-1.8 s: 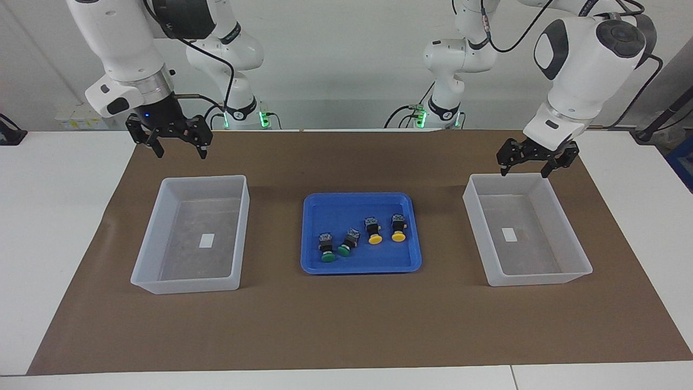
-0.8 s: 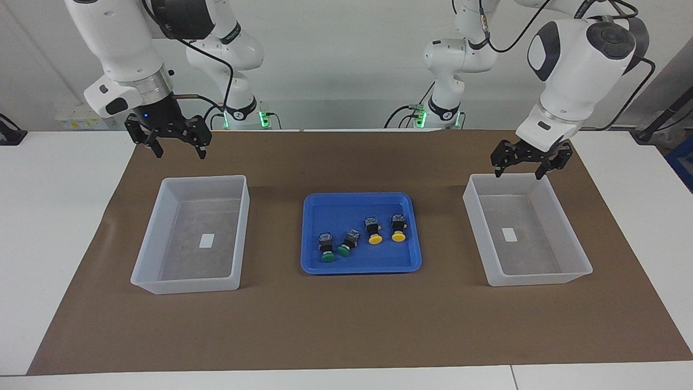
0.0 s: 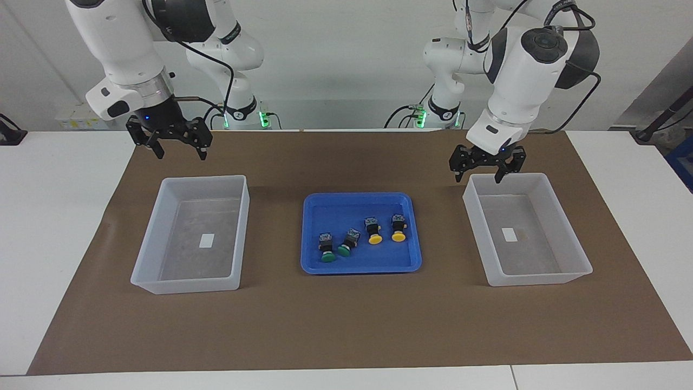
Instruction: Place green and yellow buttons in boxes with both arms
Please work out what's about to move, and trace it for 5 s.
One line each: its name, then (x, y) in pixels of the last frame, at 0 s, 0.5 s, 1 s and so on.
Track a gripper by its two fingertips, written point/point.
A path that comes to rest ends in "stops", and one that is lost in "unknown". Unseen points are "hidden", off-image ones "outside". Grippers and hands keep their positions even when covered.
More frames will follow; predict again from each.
green push button: (326, 247) (326, 247) (326, 247) (326, 247) (326, 247) (326, 247) (326, 247) (326, 247) (326, 247) (311, 246) (281, 245)
robot's left gripper: (461, 180)/(497, 180) (488, 179)/(524, 178) (496, 179)/(533, 178) (489, 179)/(526, 179) (483, 181)/(520, 182) (473, 185)/(510, 187) (449, 199)/(483, 201) (419, 211)/(452, 213) (395, 227)/(425, 228) (387, 235)/(413, 235) (386, 233)/(409, 233)
robot's right gripper: (162, 156)/(202, 157) (167, 172)/(207, 172) (197, 191)/(235, 189) (266, 212)/(301, 209) (298, 224)/(330, 222) (308, 240)/(338, 236) (307, 242)/(336, 239) (309, 243)/(336, 239) (314, 244)/(332, 241) (319, 244)/(332, 242) (273, 237)/(288, 237)

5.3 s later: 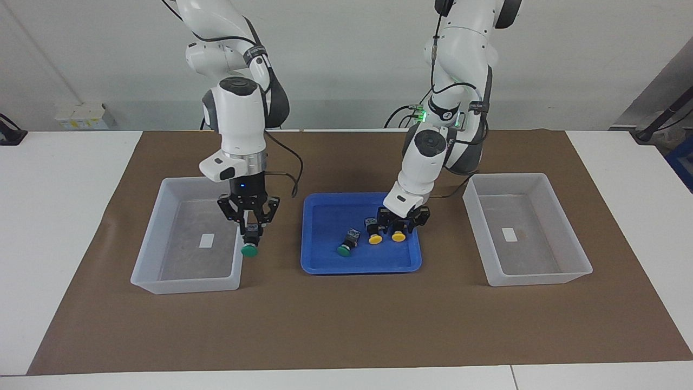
green push button: (250, 242) (208, 239) (186, 245) (184, 265) (185, 270) stops
yellow push button: (398, 229) (396, 229) (397, 228) (401, 229) (416, 231) (472, 236) (518, 240) (520, 242) (516, 244) stops
robot's left gripper: (386, 233)/(408, 232) (388, 233)/(404, 233) (391, 234)/(401, 233) (392, 236)/(403, 236) (430, 237)/(441, 235) (477, 243)/(487, 240) (512, 243)/(524, 242) (509, 248)/(520, 248) (510, 248)/(520, 248) (511, 246)/(528, 246) (512, 244)/(531, 245)
robot's right gripper: (232, 232)/(247, 233) (192, 232)/(208, 231) (174, 245)/(188, 244) (176, 262)/(191, 261) (176, 268)/(193, 267) (166, 263)/(201, 262) (198, 229)/(232, 232) (263, 217)/(295, 224) (301, 224)/(331, 234) (323, 228)/(350, 239) (329, 231)/(357, 241)

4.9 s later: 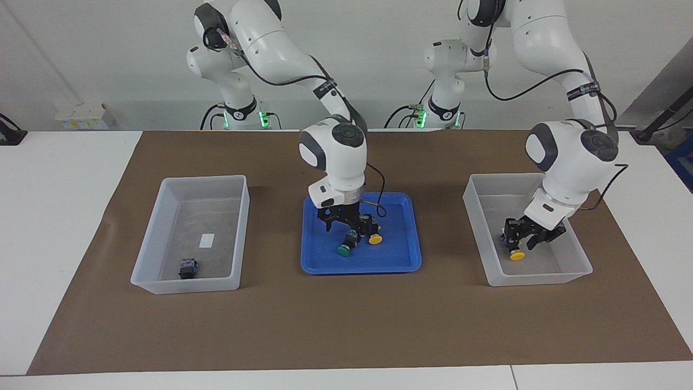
green push button: (348, 243) (348, 243) (347, 243) (320, 240) (272, 234) (232, 231) (219, 231) (207, 241) (214, 251) (219, 259) (221, 258)
yellow push button: (374, 231) (374, 231) (374, 231) (374, 231) (374, 231) (374, 231) (374, 231) (374, 231) (374, 233) (382, 237) (422, 246)
robot's left gripper: (512, 247)/(530, 247) (483, 239)/(502, 239) (451, 243)/(469, 241) (437, 247)/(454, 245) (406, 243)/(423, 241) (376, 236)/(398, 235) (363, 233)/(389, 231) (358, 230)/(379, 228) (364, 232)/(376, 231) (367, 235)/(379, 234) (402, 243)/(415, 240)
robot's right gripper: (329, 230)/(357, 240) (333, 231)/(360, 241) (339, 237)/(355, 242) (329, 237)/(341, 240) (268, 227)/(283, 231) (226, 224)/(240, 225) (208, 226)/(223, 225) (200, 237)/(214, 235) (212, 249)/(225, 247) (211, 254)/(225, 253) (198, 254)/(230, 251)

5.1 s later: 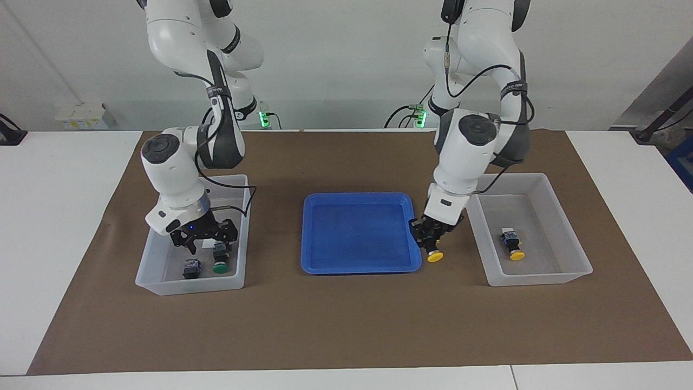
yellow push button: (431, 248) (512, 242) (538, 235) (535, 235) (526, 241) stops
robot's left gripper: (419, 245)/(433, 241) (515, 236)/(529, 233) (528, 230)/(541, 228) (528, 231)/(540, 229) (522, 233)/(543, 229) (529, 226)/(559, 223) (508, 198)/(543, 198) (497, 183)/(534, 186) (508, 187)/(546, 188) (521, 191)/(558, 190) (526, 189)/(563, 188)
robot's right gripper: (195, 252)/(228, 249) (182, 221)/(218, 219) (158, 189)/(196, 189) (139, 159)/(179, 160) (145, 157)/(184, 158) (147, 157)/(186, 158) (147, 157)/(186, 158) (147, 157)/(186, 158) (151, 157)/(190, 158) (159, 156)/(199, 156) (160, 156)/(200, 157)

